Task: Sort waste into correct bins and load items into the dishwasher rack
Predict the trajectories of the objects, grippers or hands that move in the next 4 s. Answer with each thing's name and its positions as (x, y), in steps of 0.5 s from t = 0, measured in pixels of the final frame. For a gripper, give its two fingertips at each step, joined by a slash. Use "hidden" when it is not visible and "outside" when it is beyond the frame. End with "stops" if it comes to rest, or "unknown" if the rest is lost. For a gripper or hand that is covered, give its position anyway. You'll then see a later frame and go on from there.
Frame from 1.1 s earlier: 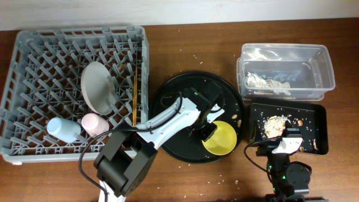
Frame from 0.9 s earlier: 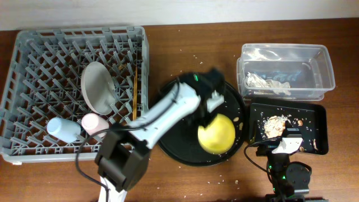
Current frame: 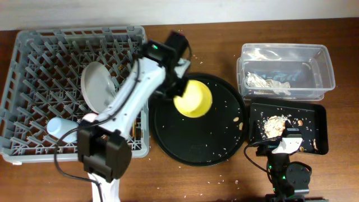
yellow bowl: (193, 99) (124, 57) (122, 55) (130, 63) stops
robot's left gripper: (177, 96)/(177, 96) (100, 50)/(100, 50) (122, 63)/(123, 64) (144, 63)/(172, 68) (119, 53)/(160, 57) (84, 68)/(124, 65) (88, 128)/(119, 124) stops

